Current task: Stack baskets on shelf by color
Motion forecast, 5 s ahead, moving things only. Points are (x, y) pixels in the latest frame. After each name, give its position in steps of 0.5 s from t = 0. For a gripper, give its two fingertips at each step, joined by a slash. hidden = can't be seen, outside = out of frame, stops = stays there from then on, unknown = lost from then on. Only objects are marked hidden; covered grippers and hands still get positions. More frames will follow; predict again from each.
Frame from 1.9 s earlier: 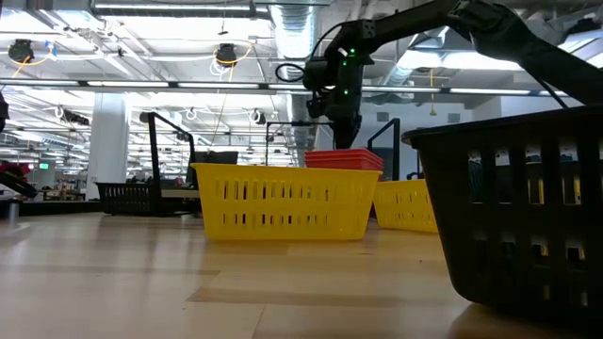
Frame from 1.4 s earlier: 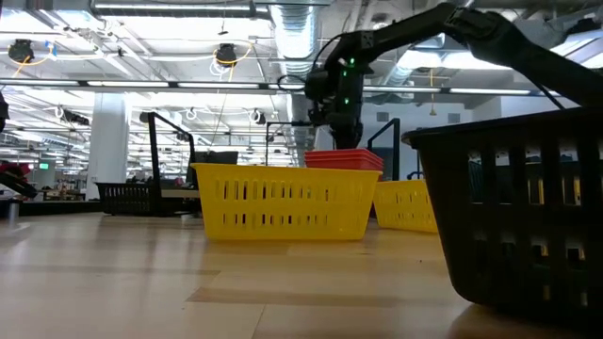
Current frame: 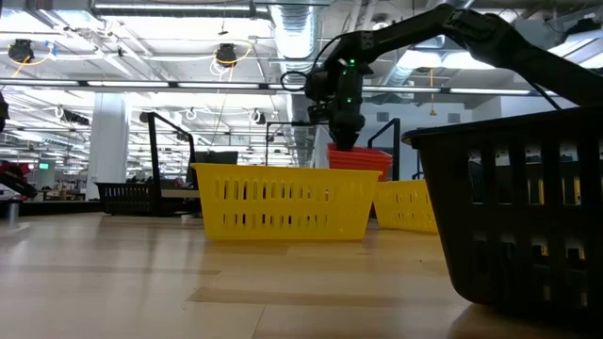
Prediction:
stack of red baskets: (359, 168) (351, 166) (347, 168) stops
yellow plastic basket: (285, 202) (285, 202) (285, 202) (285, 202) (285, 202) (285, 202) (285, 202) (287, 196) (293, 199) (298, 202) (299, 202)
black plastic basket: hidden hidden hidden hidden hidden hidden hidden (254, 170) (260, 153) (266, 136) (271, 134)
robot's left gripper: outside outside outside outside (223, 12)/(227, 6) (235, 125)/(240, 122) (226, 153)/(232, 151) (213, 188)/(215, 188) (208, 195)/(210, 195) (243, 124)/(243, 124) (248, 113)/(248, 113)
robot's right gripper: (340, 166)/(340, 166) (328, 166)/(328, 166) (325, 167)/(324, 167) (326, 163)/(324, 163) (314, 76)/(312, 77) outside outside outside outside outside outside

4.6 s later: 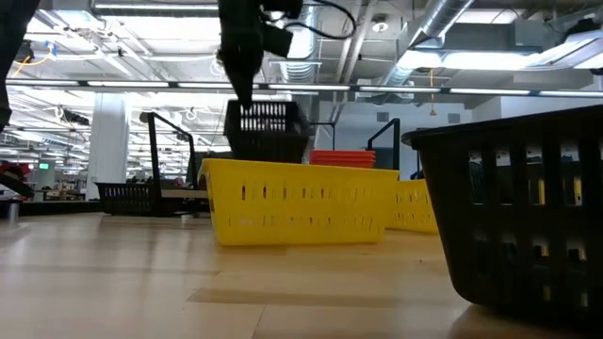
black plastic basket: (268, 133) (273, 137) (265, 175) (279, 167) (279, 171) (279, 175) stops
robot's left gripper: (244, 109)/(244, 109) (251, 119)/(251, 119) (256, 161)/(256, 161) (266, 154)/(266, 154) (265, 164)/(265, 164) (264, 164)/(263, 164) (264, 125)/(265, 122) (253, 60)/(253, 54) (249, 45)/(248, 38) (249, 44)/(250, 36) (250, 41)/(251, 33)
robot's right gripper: outside outside outside outside outside outside outside outside outside/(590, 7) outside outside

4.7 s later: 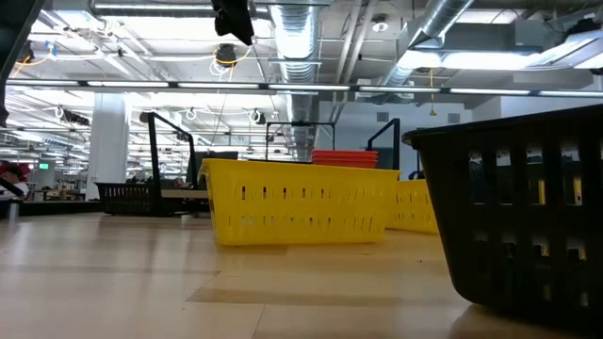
black plastic basket: (528, 211) (528, 211) (520, 211) (490, 211) hidden hidden (383, 3) (383, 2) (381, 2) (380, 1) (372, 3)
robot's left gripper: (249, 44)/(250, 36) (251, 40)/(252, 31) (252, 39)/(253, 30) (253, 41)/(255, 33) (266, 31)/(267, 21) (285, 12)/(285, 1) (305, 3)/outside outside outside outside outside

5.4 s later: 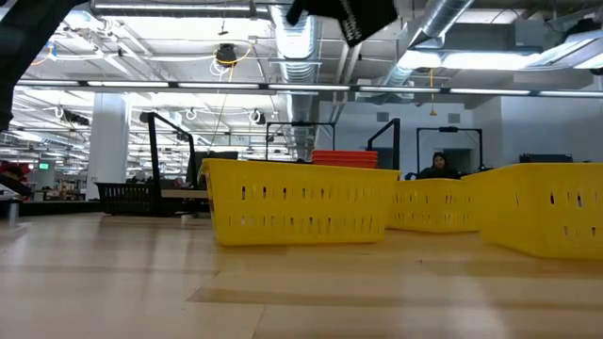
black plastic basket: (364, 9) (302, 46) (284, 55) (283, 90) (288, 120) (283, 130) (281, 141) (279, 150) (277, 159) (279, 166) (288, 166)
robot's left gripper: (344, 18)/(344, 18) (283, 61)/(283, 61) (264, 66)/(264, 66) (247, 102)/(247, 102) (271, 125)/(271, 125) (253, 130)/(253, 130) (253, 134)/(253, 134) (251, 153)/(251, 153) (250, 156)/(250, 156) (249, 160)/(258, 156) (264, 140)/(277, 128)

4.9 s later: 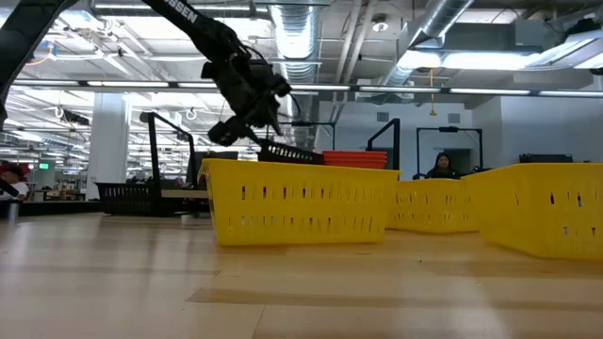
black plastic basket: (139, 199) (139, 199) (139, 199) (139, 199) (139, 199) (139, 199) (139, 199) (139, 199) (139, 199) (139, 199) (137, 163)
robot's left gripper: (265, 146)/(278, 135) (249, 130)/(261, 120) (216, 71)/(228, 63) (147, 66)/(161, 65) (96, 106)/(112, 111) (104, 146)/(121, 148) (108, 140)/(126, 137) (102, 176)/(121, 171) (91, 194)/(112, 191) (97, 206)/(106, 205) (97, 176)/(97, 176)

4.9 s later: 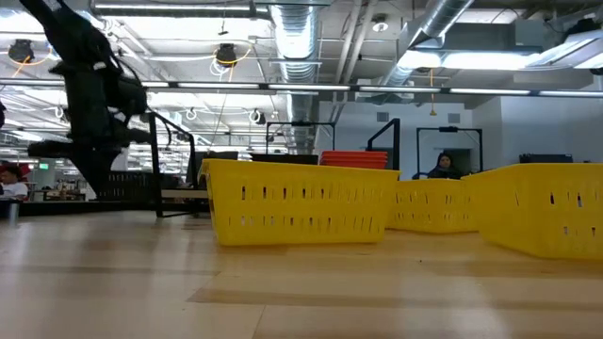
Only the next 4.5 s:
black plastic basket: (138, 186) (137, 68) (133, 21) (178, 11) (261, 25) (299, 28) (297, 31) (295, 36) (296, 25) (298, 15)
robot's left gripper: (100, 191)/(100, 191) (110, 85)/(110, 85) (109, 41)/(109, 41) (163, 35)/(163, 35) (251, 48)/(251, 48) (277, 52)/(277, 52) (273, 51)/(273, 51) (270, 56)/(270, 56) (269, 53)/(269, 53) (281, 37)/(281, 37)
robot's right gripper: outside outside outside outside outside outside outside (307, 19)/(327, 15) outside outside

